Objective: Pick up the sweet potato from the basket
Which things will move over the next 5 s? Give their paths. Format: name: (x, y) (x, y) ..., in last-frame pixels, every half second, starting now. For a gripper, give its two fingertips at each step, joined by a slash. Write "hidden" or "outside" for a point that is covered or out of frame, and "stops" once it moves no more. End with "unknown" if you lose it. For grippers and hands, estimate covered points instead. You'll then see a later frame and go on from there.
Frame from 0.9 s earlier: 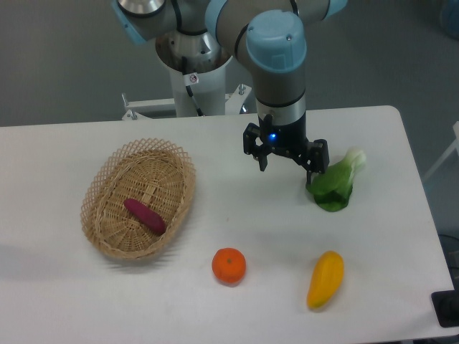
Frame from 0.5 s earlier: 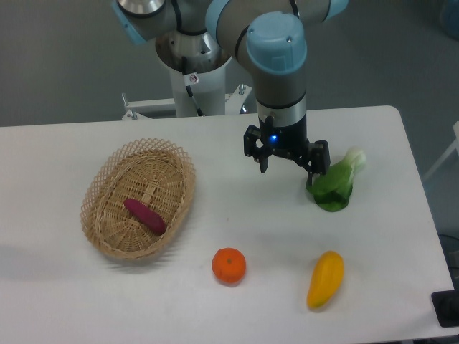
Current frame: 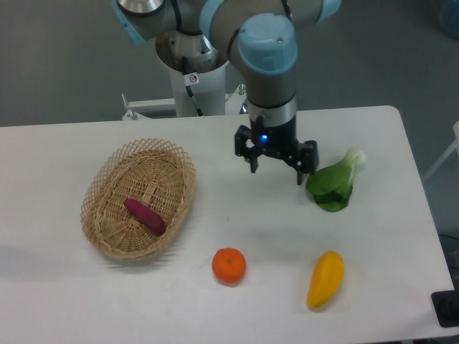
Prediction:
purple sweet potato: (145, 216) (145, 216) (145, 216) (145, 216) (145, 216) (145, 216) (146, 217) (146, 219) (161, 220) (216, 205) (296, 179)
gripper: (303, 183)/(260, 172) (234, 186)/(189, 181) (164, 185)/(119, 188) (155, 194)/(114, 198) (166, 210)/(127, 219) (165, 213)/(128, 222) (162, 216)/(131, 223) (154, 218)/(139, 222) (154, 222)/(143, 224) (213, 210)/(201, 210) (304, 179)/(291, 178)

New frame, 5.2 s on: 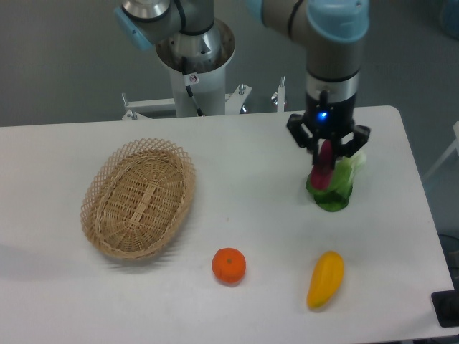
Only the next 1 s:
purple sweet potato: (323, 165) (333, 160) (333, 160)
gripper: (329, 166)/(316, 163) (340, 161)/(328, 158) (340, 162)/(327, 159)

